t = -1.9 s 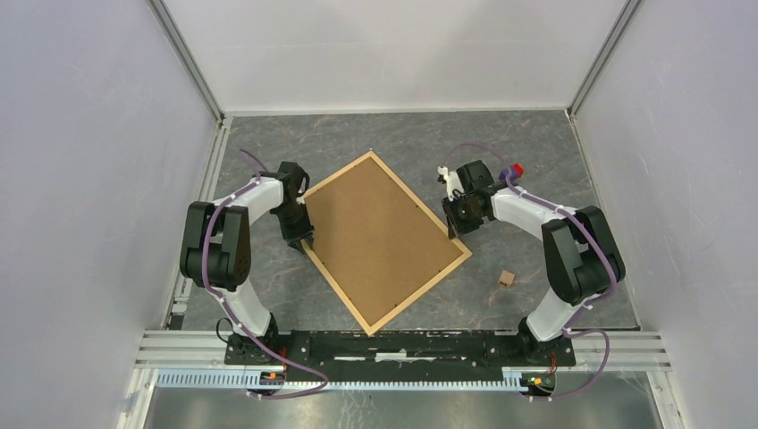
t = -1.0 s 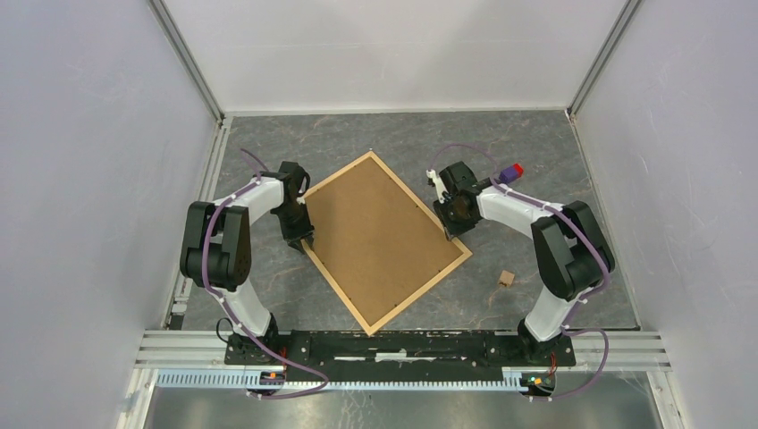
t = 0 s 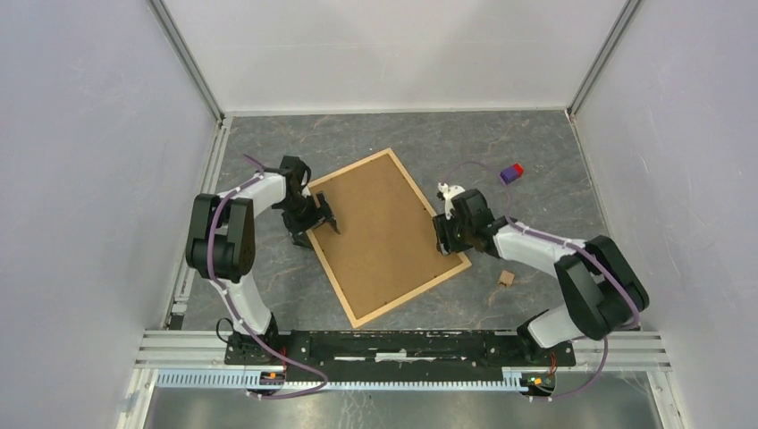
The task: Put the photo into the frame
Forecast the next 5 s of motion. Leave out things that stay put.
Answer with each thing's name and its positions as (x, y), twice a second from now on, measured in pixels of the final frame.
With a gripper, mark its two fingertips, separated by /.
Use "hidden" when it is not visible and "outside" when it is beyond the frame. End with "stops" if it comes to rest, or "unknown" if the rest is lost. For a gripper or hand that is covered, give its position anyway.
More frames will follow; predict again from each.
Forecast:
wooden picture frame: (378, 235) (373, 232) (370, 231) (376, 224) (382, 217) (383, 217) (374, 221) (369, 223) (368, 223) (375, 226) (377, 226)
robot's left gripper: (317, 247)/(340, 233) (306, 225)/(332, 212) (300, 253)/(323, 241) (306, 224)/(329, 214) (315, 193)/(343, 187) (316, 263)/(340, 255) (321, 252)/(348, 242) (295, 233)/(325, 224) (295, 257)/(312, 247) (299, 252)/(304, 250) (299, 251)/(303, 250)
robot's right gripper: (436, 248)/(451, 242) (421, 253)/(440, 244) (423, 217)/(439, 213) (406, 255)/(421, 251) (422, 219)/(444, 212) (456, 198)/(477, 197) (451, 221)/(469, 221) (458, 235)/(477, 232) (451, 237)/(465, 235) (459, 253)/(474, 250) (461, 231)/(470, 229)

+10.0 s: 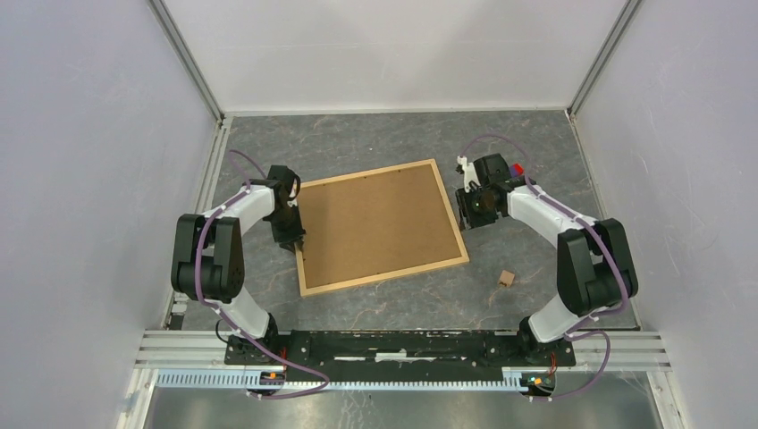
robot's right gripper: (461, 228)/(469, 226) (457, 235)/(465, 233) (457, 236)/(465, 234) (453, 237)/(464, 235) (438, 180)/(451, 178) (442, 188)/(449, 186) (445, 196)/(452, 195) (445, 194)/(451, 193) (443, 195)/(449, 193) (438, 196)/(446, 194) (446, 186)/(453, 185)

